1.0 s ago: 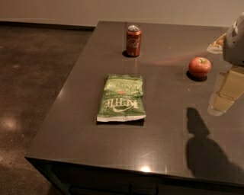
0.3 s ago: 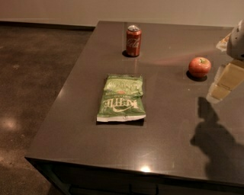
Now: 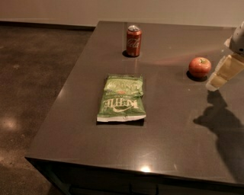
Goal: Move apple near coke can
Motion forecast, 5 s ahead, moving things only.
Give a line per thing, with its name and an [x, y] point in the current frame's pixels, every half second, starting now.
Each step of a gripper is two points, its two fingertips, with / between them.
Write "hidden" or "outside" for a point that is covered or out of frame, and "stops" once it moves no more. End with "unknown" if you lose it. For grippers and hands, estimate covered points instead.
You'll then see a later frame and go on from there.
red apple: [200, 67] [200, 67] [200, 67] [200, 67] [200, 67] [199, 67] [197, 64] [185, 57] [171, 51] [158, 49] [149, 49]
robot gripper: [210, 88]/[222, 48] [209, 80]/[219, 53] [207, 76]/[214, 54] [199, 77]/[205, 59] [191, 76]/[199, 61] [190, 74]/[195, 64] [187, 70]/[191, 62] [177, 63]/[181, 54] [163, 57]/[167, 49] [151, 56]/[155, 48] [142, 56]/[146, 48]

